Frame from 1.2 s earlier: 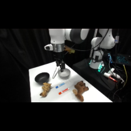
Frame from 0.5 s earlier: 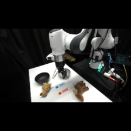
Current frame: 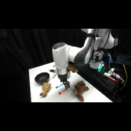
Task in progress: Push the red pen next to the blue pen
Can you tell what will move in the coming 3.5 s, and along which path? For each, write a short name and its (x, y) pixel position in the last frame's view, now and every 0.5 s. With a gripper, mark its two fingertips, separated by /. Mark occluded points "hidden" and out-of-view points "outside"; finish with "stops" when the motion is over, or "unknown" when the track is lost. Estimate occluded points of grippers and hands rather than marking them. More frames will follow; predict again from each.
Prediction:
red pen: (64, 91) (64, 91) (64, 91) (63, 90) (62, 88) (61, 86) stops
gripper: (62, 81)/(66, 88) (62, 90)/(67, 98) (64, 94)/(69, 103) (64, 95)/(69, 104) (60, 90)/(63, 98) (58, 88)/(61, 95) (60, 81)/(64, 88) (62, 74)/(66, 80)

